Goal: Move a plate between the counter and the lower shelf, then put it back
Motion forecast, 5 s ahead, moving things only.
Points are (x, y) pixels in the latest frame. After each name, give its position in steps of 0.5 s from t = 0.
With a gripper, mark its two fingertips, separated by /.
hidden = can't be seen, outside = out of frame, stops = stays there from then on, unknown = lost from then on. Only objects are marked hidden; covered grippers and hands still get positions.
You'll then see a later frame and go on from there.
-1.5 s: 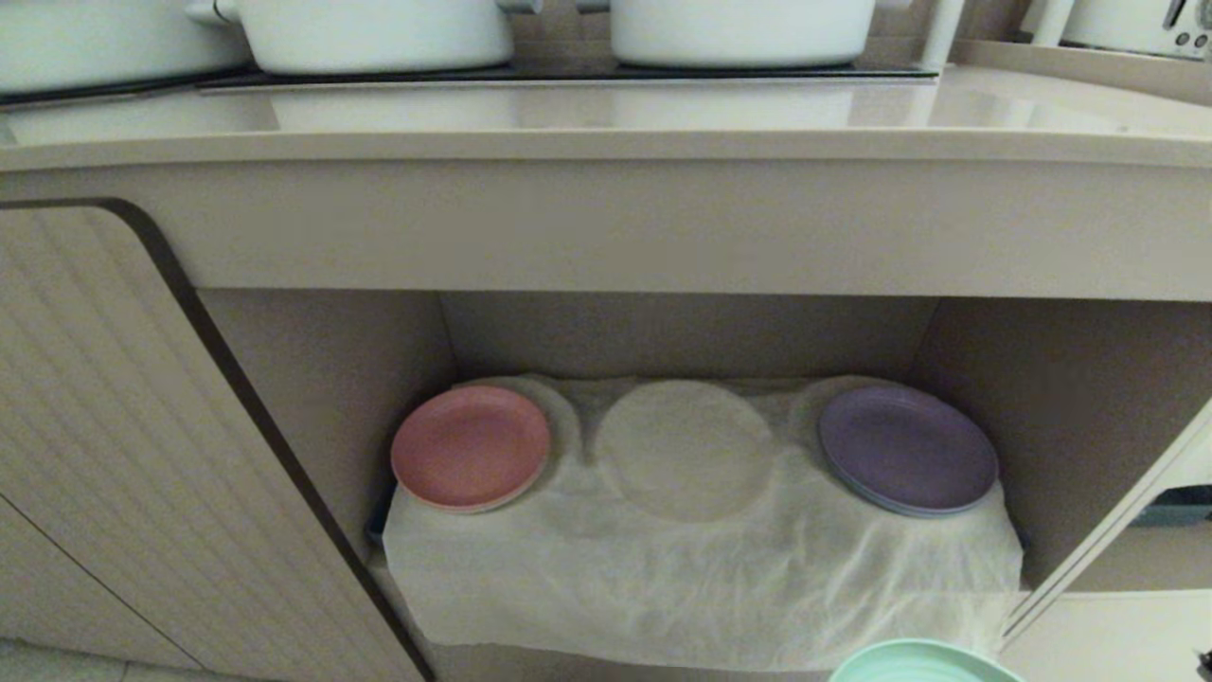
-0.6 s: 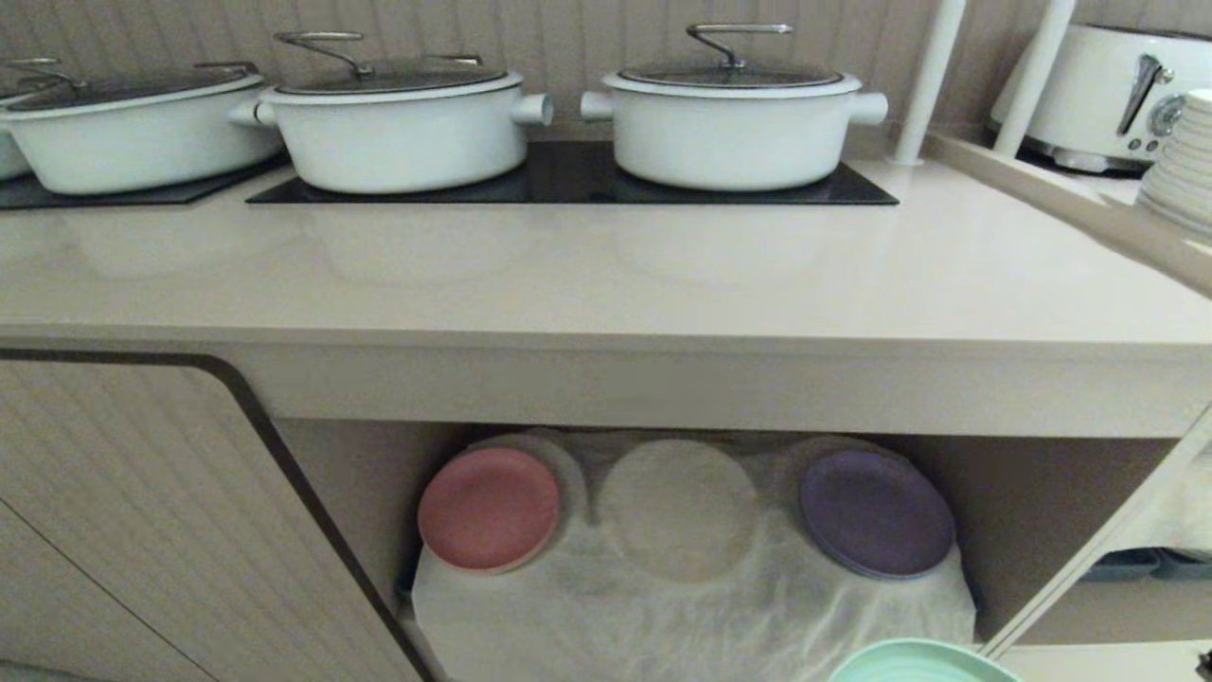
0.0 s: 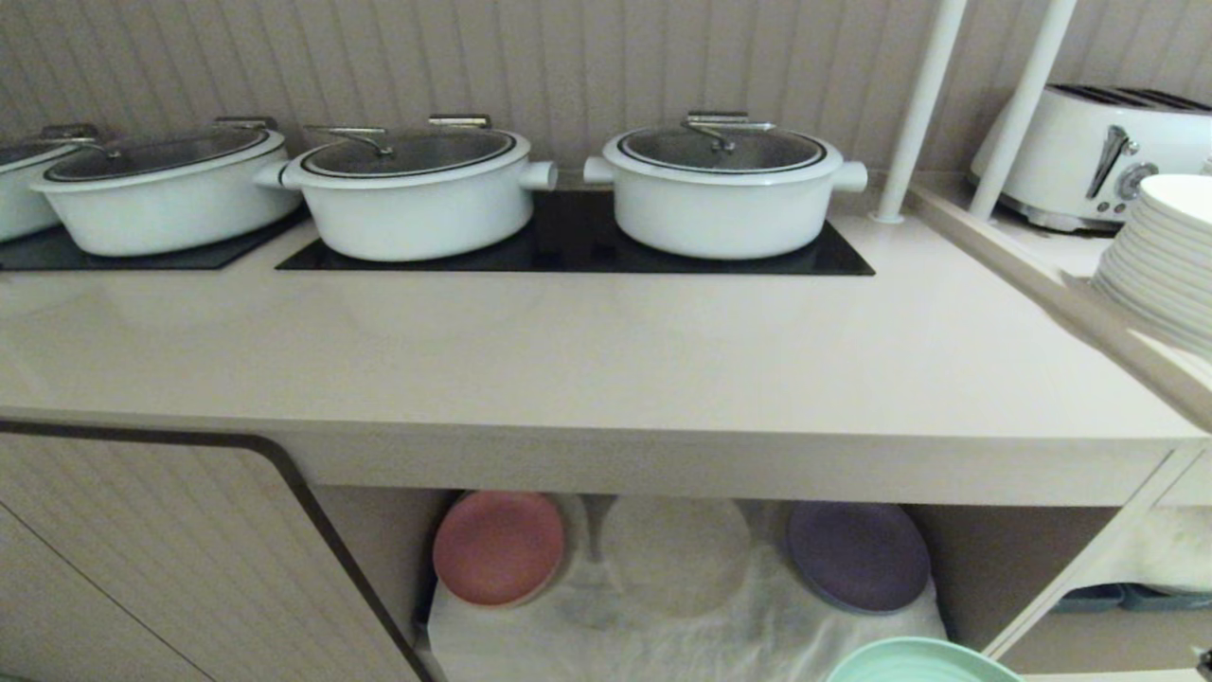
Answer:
mint green plate: (932, 680) (932, 680) (932, 680) (932, 680) (932, 680) (932, 680) (930, 680) (921, 680) (856, 648) (771, 579) (714, 518)
robot's right gripper: outside outside outside outside outside outside outside outside (992, 677)/(995, 678) (881, 582)/(884, 583) (809, 522)/(811, 523)

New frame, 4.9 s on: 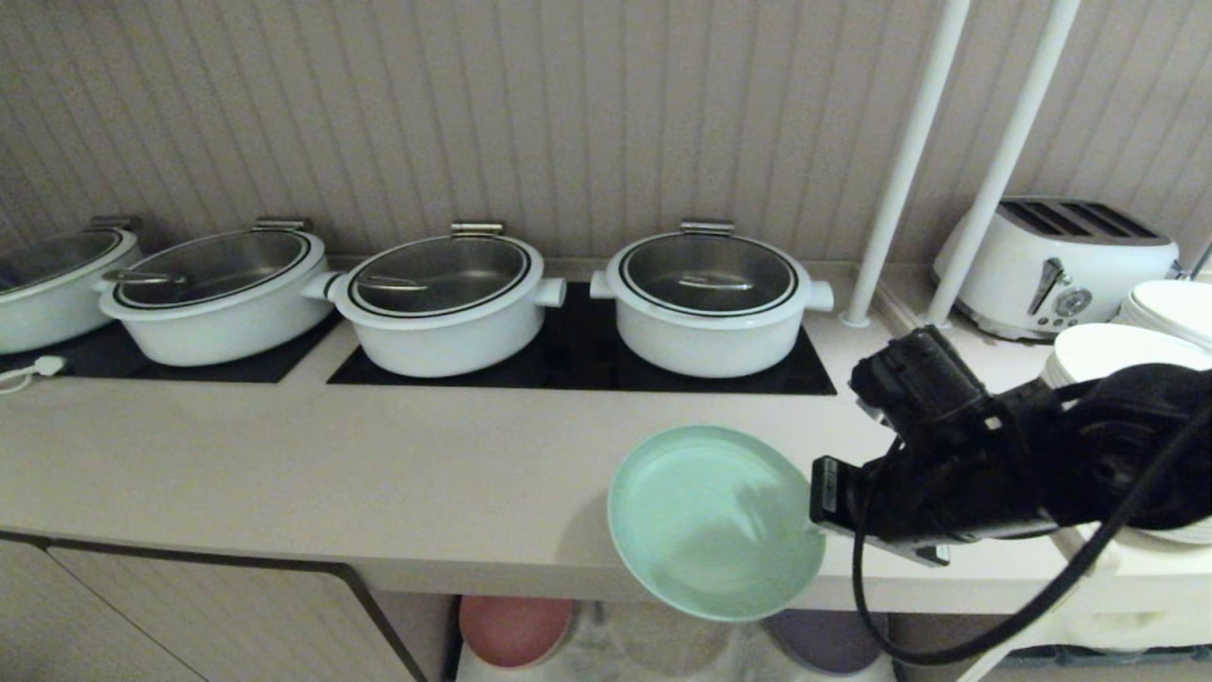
mint green plate: (716, 523) (705, 490) (699, 475) stops
robot's right gripper: (814, 527)/(817, 528) (788, 494)/(791, 495) (780, 485)/(782, 486) (771, 481)/(774, 482) (775, 486)/(777, 487) (776, 487)/(778, 488) (776, 487)/(779, 488) (755, 477)/(802, 497) (752, 463)/(820, 491) (785, 449)/(867, 474) (855, 448)/(917, 465)

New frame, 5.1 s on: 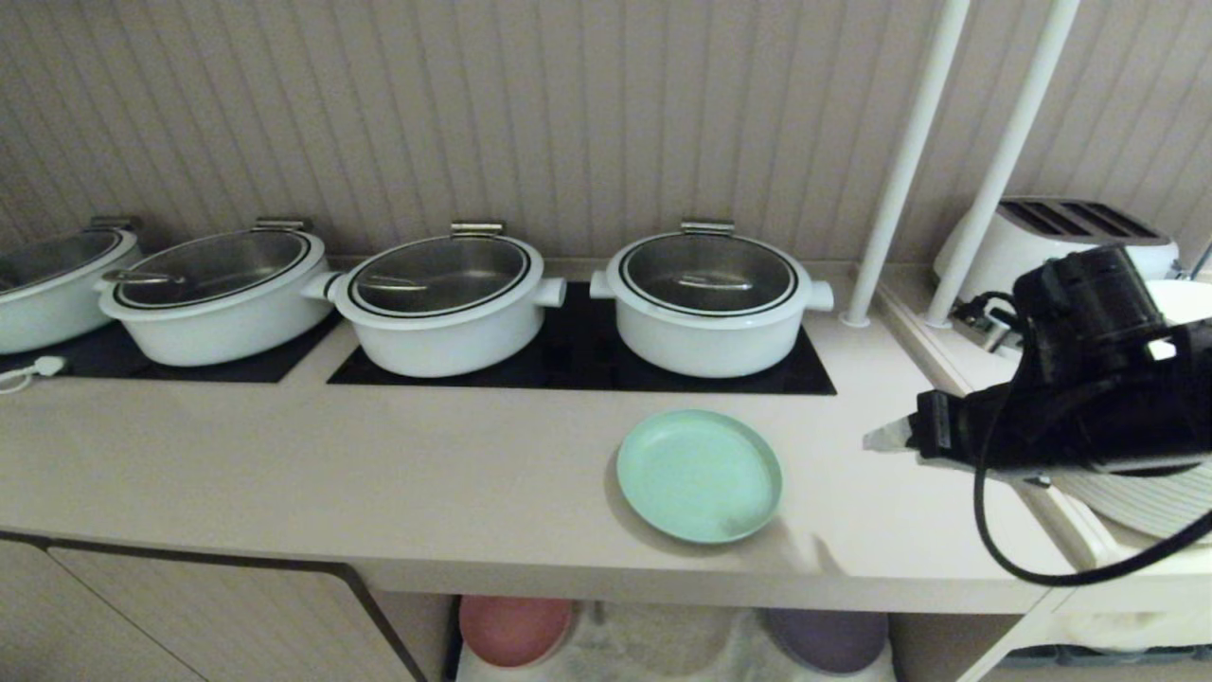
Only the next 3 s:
robot's right gripper: (868, 447)/(923, 462) (977, 417)/(981, 418) (1155, 455)/(1159, 455) outside outside outside outside

